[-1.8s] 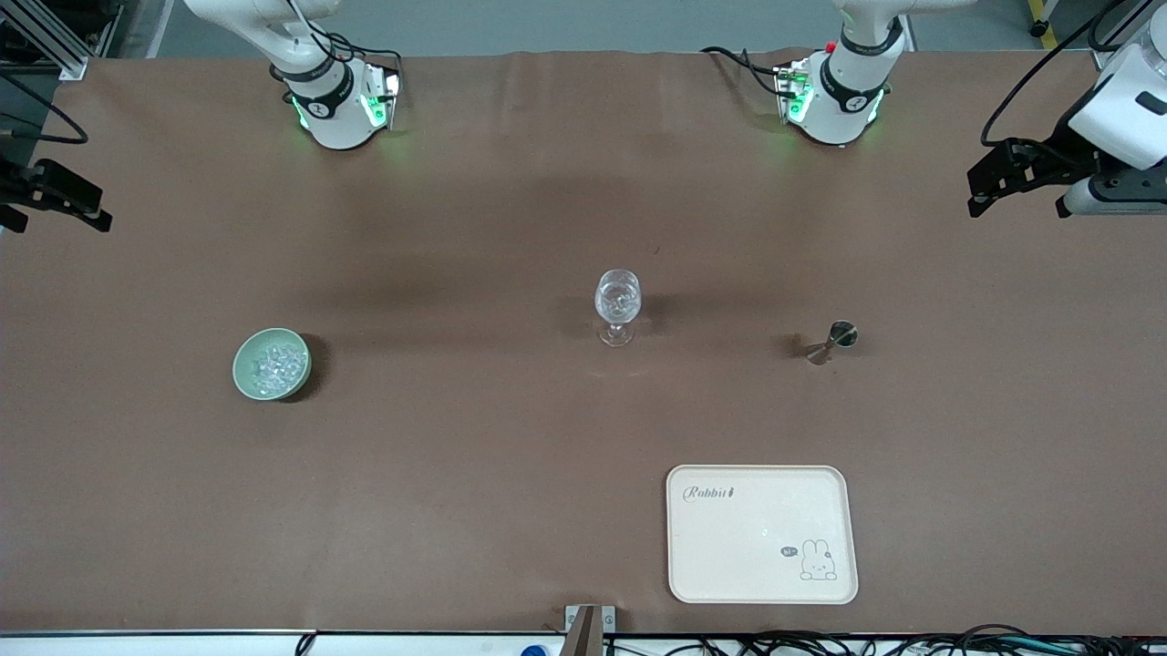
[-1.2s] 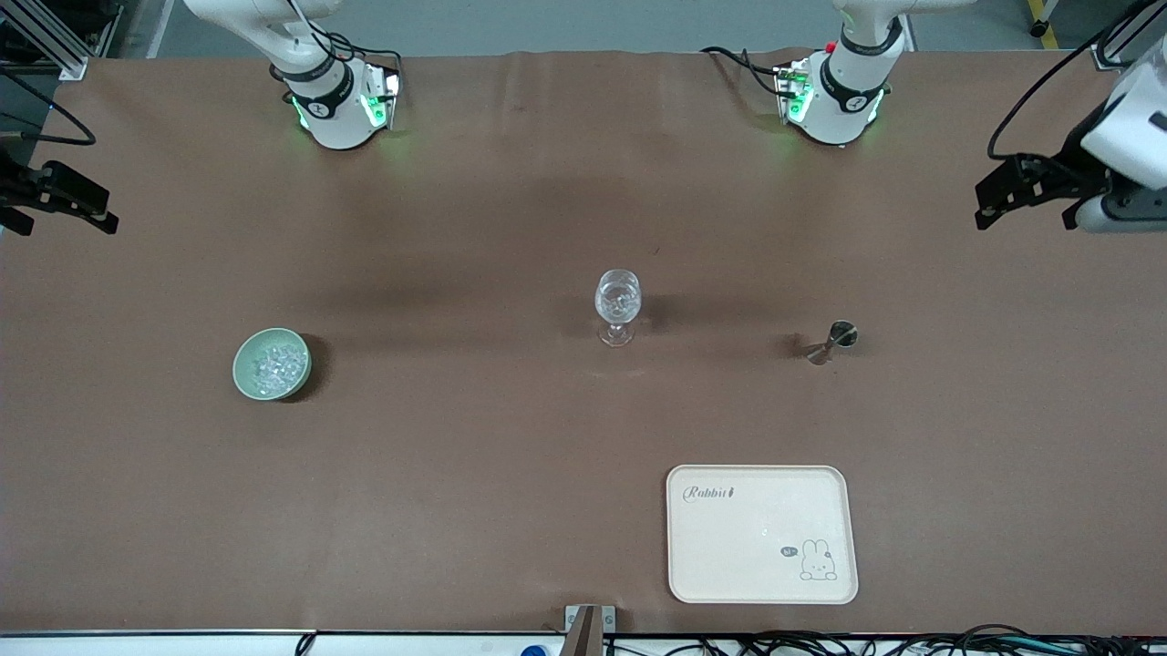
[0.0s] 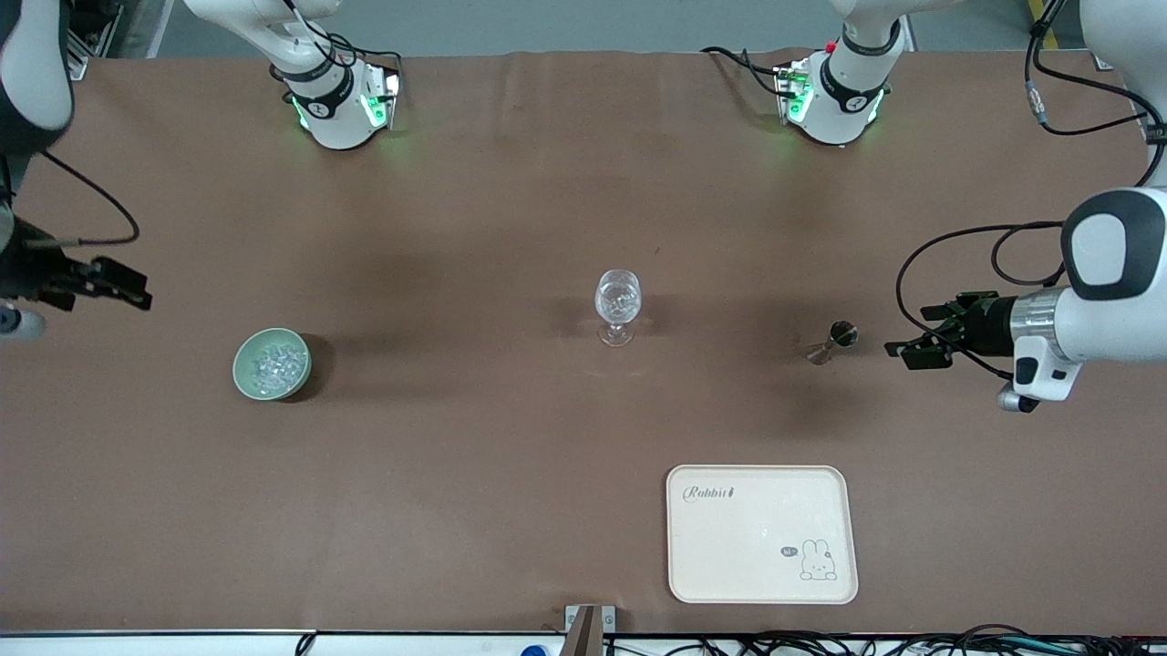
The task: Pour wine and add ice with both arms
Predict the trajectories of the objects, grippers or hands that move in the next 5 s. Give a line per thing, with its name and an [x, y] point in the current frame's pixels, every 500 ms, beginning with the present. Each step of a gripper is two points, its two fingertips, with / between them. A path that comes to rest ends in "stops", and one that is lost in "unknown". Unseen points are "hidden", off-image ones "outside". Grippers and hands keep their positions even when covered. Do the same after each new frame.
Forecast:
steel jigger: [831, 343] [831, 343] [831, 343] [831, 343] [831, 343] [831, 343] [831, 343] [831, 343] [829, 345] [820, 345] [789, 339]
clear ice cube: [274, 364] [274, 364] [274, 364] [274, 364] [274, 364] [274, 364] [274, 364] [272, 365] [229, 367] [187, 357] [146, 312]
robot's left gripper: [889, 349]/[920, 316] [876, 362]/[892, 323] [855, 371]/[864, 332] [840, 373]/[846, 336] [833, 370]/[838, 336] [825, 367]/[829, 336] [821, 360]/[825, 336] [821, 355]/[823, 339] [823, 351]/[824, 341] [819, 357]/[820, 346] [799, 364]/[801, 353]
robot's right gripper: [75, 306]/[146, 306] [114, 364]/[176, 366] [169, 379]/[223, 380] [219, 380]/[266, 381] [241, 368]/[280, 370] [250, 364]/[279, 366] [256, 364]/[275, 365] [258, 365]/[271, 366] [222, 370]/[236, 372] [172, 354]/[187, 356] [120, 293]/[138, 294]

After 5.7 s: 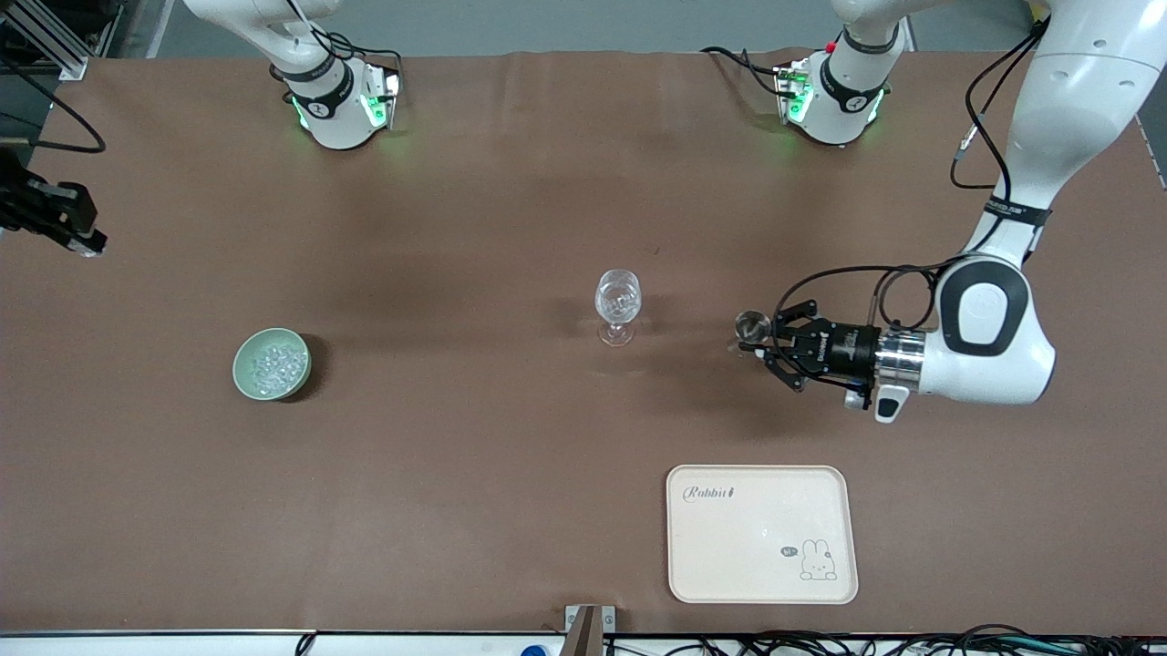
steel jigger: [748, 332] [706, 298] [678, 281] [655, 275] [647, 271] [638, 270] [640, 275] [650, 291] [722, 366] [779, 442] [808, 484]
clear ice cube: [91, 251] [76, 255] [75, 255] [84, 256] [96, 259] [98, 260] [100, 262] [100, 262] [102, 262] [185, 272] [333, 276]
robot's left gripper: [740, 344]/[743, 331] [703, 314]/[706, 301] [684, 298]/[687, 286] [666, 290]/[669, 278] [659, 285]/[662, 273] [655, 284]/[657, 271] [657, 290]/[660, 278] [653, 302]/[656, 289] [728, 379]/[728, 365] [770, 456]/[767, 441] [805, 502]/[800, 488]
robot's right gripper: [80, 244]/[100, 244] [65, 246]/[86, 247] [66, 248]/[87, 249] [71, 248]/[92, 249] [88, 253]/[109, 253] [89, 253]/[109, 253] [90, 254]/[110, 255] [90, 254]/[110, 255] [90, 254]/[110, 255] [154, 261]/[173, 262] [333, 274]/[351, 276]

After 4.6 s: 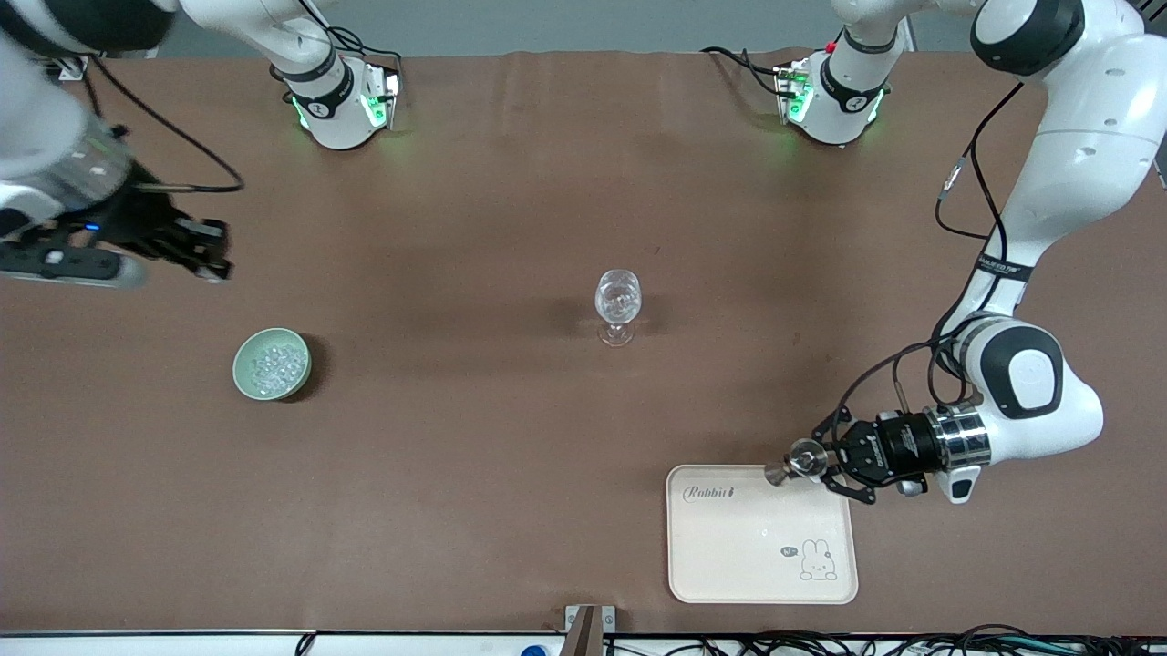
steel jigger: [793, 463] [815, 493] stops
clear ice cube: [215, 275] [382, 277] [507, 280] [590, 282] [630, 278] [636, 278] [634, 286] [625, 296] stops
robot's left gripper: [788, 474]/[784, 460] [813, 507]/[807, 494] [812, 506]/[806, 494] [807, 504]/[802, 492] [838, 524]/[818, 481] [903, 479]/[897, 428] [908, 442]/[931, 398] [905, 399]/[957, 372] [926, 359]/[1000, 347] [978, 285]/[1062, 282] [969, 207]/[1048, 207]
robot's right gripper: [203, 270]/[222, 271] [379, 272]/[396, 274] [502, 283]/[519, 285] [563, 285]/[578, 287] [601, 282]/[615, 284] [611, 274]/[625, 277] [613, 286]/[627, 289] [601, 283]/[640, 290] [534, 285]/[591, 297] [365, 311]/[429, 322] [177, 315]/[244, 329]

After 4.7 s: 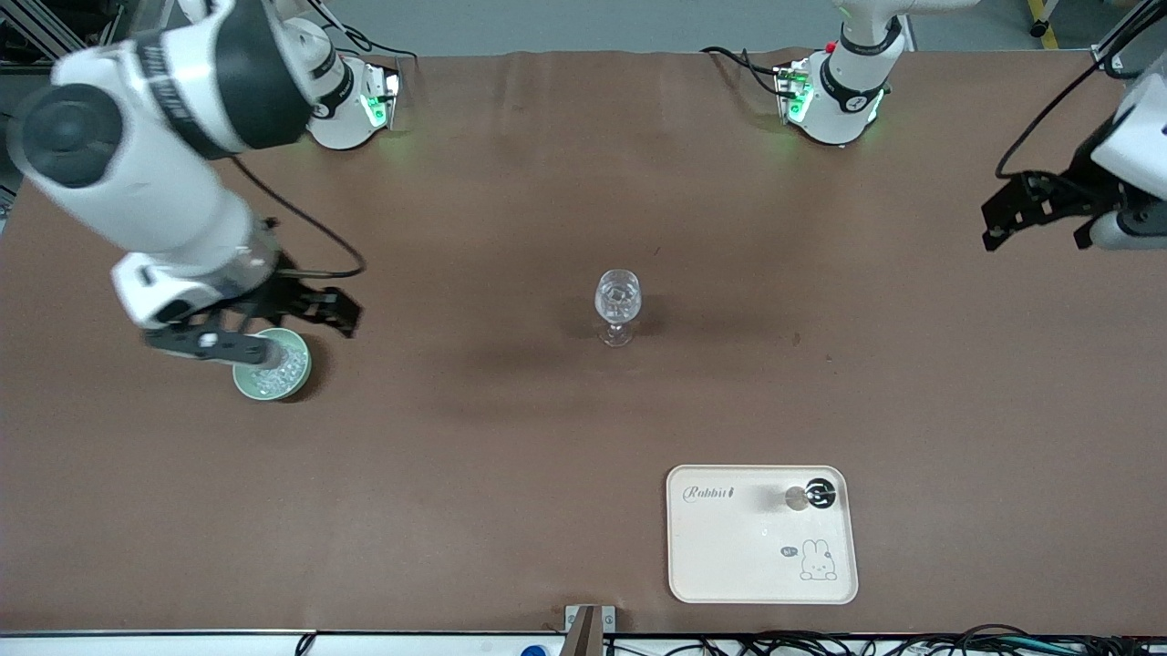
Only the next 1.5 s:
robot's left gripper: [988, 246]/[1071, 244] [962, 199]/[1040, 199] [959, 202]/[1037, 202] [967, 208]/[1046, 208]
robot's right gripper: [281, 321]/[347, 331] [138, 299]/[204, 313] [79, 268]/[146, 276] [27, 244]/[100, 249]

